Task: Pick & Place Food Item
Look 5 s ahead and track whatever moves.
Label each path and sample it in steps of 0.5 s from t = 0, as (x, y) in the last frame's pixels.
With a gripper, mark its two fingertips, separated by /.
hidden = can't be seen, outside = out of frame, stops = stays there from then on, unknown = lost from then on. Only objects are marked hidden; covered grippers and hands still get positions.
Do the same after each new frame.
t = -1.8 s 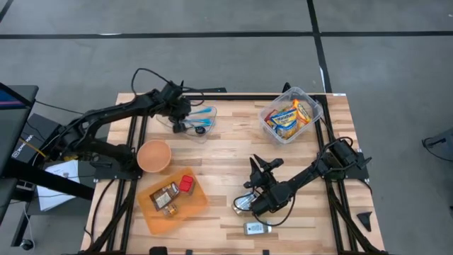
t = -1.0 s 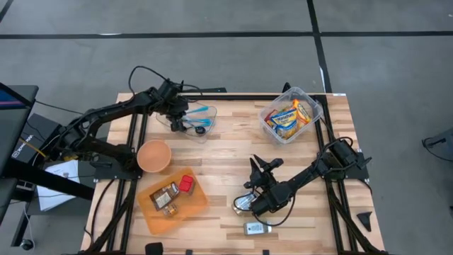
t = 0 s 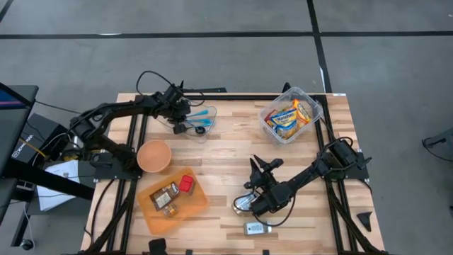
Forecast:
robot's left gripper: (186, 117)/(186, 117) (185, 117)/(185, 117) (185, 117)/(185, 118) (185, 117)/(185, 118) (187, 113)/(188, 114) (190, 119)/(190, 121) (200, 141)/(199, 143) (195, 167)/(194, 169) (198, 165)/(196, 171) (197, 165)/(194, 182) (198, 164)/(194, 182)
robot's right gripper: (251, 158)/(254, 155) (251, 158)/(254, 155) (251, 158)/(254, 155) (251, 158)/(254, 155) (251, 158)/(254, 155) (250, 158)/(254, 155) (251, 158)/(254, 155) (251, 158)/(254, 155) (251, 161)/(254, 158) (253, 179)/(258, 170) (249, 193)/(253, 178)

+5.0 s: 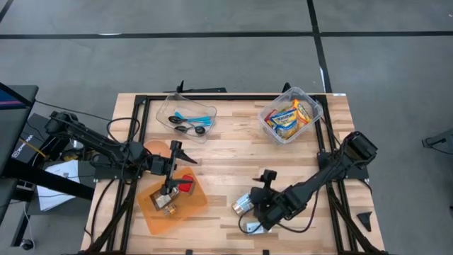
jar with gold lid: (245, 203) (245, 203) (244, 202) (243, 201) (243, 200) (242, 199) (242, 197) (241, 194) stops
robot's left gripper: (198, 164)/(194, 182) (197, 165)/(194, 183) (197, 166)/(193, 183) (197, 166)/(194, 184) (197, 166)/(194, 184) (199, 167)/(195, 184) (199, 165)/(196, 182) (210, 177)/(206, 192) (228, 190)/(222, 203) (229, 185)/(223, 202) (234, 183)/(228, 201)
robot's right gripper: (249, 193)/(253, 178) (248, 206)/(251, 187) (248, 209)/(251, 190) (251, 211)/(253, 192) (251, 208)/(253, 191) (251, 205)/(252, 191) (248, 203)/(249, 189) (249, 199)/(252, 186) stops

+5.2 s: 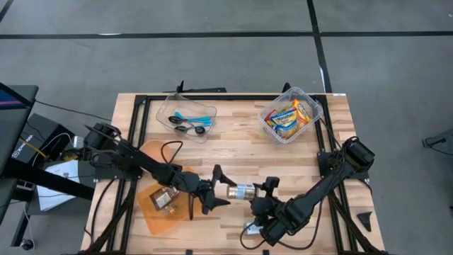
jar with gold lid: (241, 191) (241, 191) (241, 191) (241, 190) (241, 189) (242, 189) (242, 189) (243, 188) (243, 188) (238, 182) (220, 173)
robot's left gripper: (236, 186)/(230, 203) (237, 186)/(233, 198) (237, 185)/(233, 197) (237, 181)/(233, 196) (238, 176)/(234, 195) (238, 178)/(234, 197) (238, 176)/(234, 194) (238, 179)/(235, 195) (237, 180)/(235, 195) (237, 178)/(234, 192) (216, 163)/(214, 178)
robot's right gripper: (249, 197)/(253, 184) (249, 197)/(253, 183) (250, 197)/(253, 183) (249, 197)/(253, 183) (250, 196)/(253, 183) (250, 197)/(254, 183) (250, 196)/(254, 183) (250, 196)/(254, 182) (250, 196)/(254, 182) (251, 195)/(255, 181) (258, 188)/(266, 171)

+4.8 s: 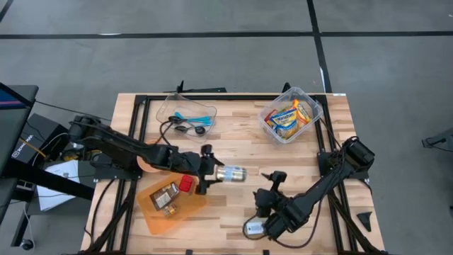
jar with gold lid: (231, 174) (205, 171) (180, 181) (161, 193) (157, 197) (153, 197) (150, 197) stops
robot's left gripper: (226, 167)/(224, 181) (200, 163)/(199, 177) (175, 173)/(174, 187) (151, 188)/(154, 201) (148, 196)/(152, 209) (148, 192)/(152, 206) (148, 191)/(151, 204) (153, 184)/(154, 202) (184, 188)/(178, 205) (189, 207)/(174, 224) (207, 209)/(195, 223)
robot's right gripper: (254, 193)/(261, 175) (259, 188)/(268, 171) (260, 187)/(270, 170) (260, 187)/(270, 171) (260, 187)/(270, 171) (260, 188)/(270, 171) (260, 188)/(270, 171) (260, 188)/(269, 171) (260, 188)/(269, 171) (263, 192)/(272, 175) (271, 207)/(278, 188)

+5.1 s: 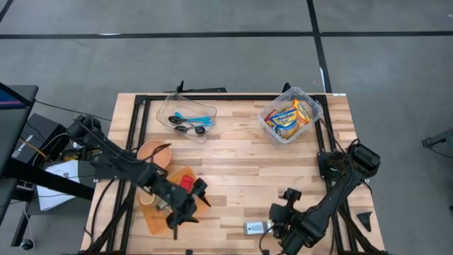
spice bottle with white cap: (258, 228) (258, 228) (258, 228) (257, 228) (255, 225) (246, 212) (241, 205) (241, 205) (243, 205) (246, 204) (249, 202)
robot's right gripper: (272, 214)/(279, 195) (268, 235)/(270, 213) (256, 235)/(255, 213) (257, 235)/(256, 213) (262, 238)/(262, 218) (252, 208)/(257, 190) (249, 195)/(258, 179) (237, 206)/(249, 192) (234, 209)/(246, 195) (242, 209)/(254, 196) (250, 210)/(261, 195)

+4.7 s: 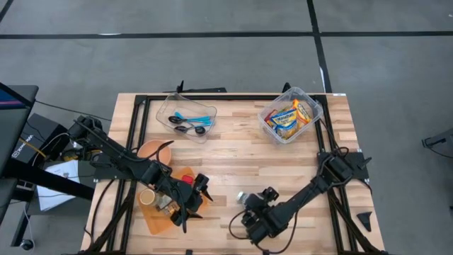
spice bottle with white cap: (248, 203) (249, 201) (251, 198) (251, 201) (251, 210) (247, 216) (242, 216) stops
robot's left gripper: (212, 202)/(202, 217) (212, 202)/(202, 218) (212, 202)/(202, 218) (214, 199)/(204, 214) (224, 197)/(217, 211) (229, 199)/(223, 214) (237, 205)/(228, 220) (236, 206)/(229, 219) (234, 208)/(230, 216) (235, 208)/(229, 219) (234, 207)/(230, 215)
robot's right gripper: (246, 208)/(258, 194) (251, 210)/(262, 195) (254, 204)/(259, 197) (253, 206)/(258, 198) (253, 216)/(258, 206) (246, 220)/(250, 209) stops

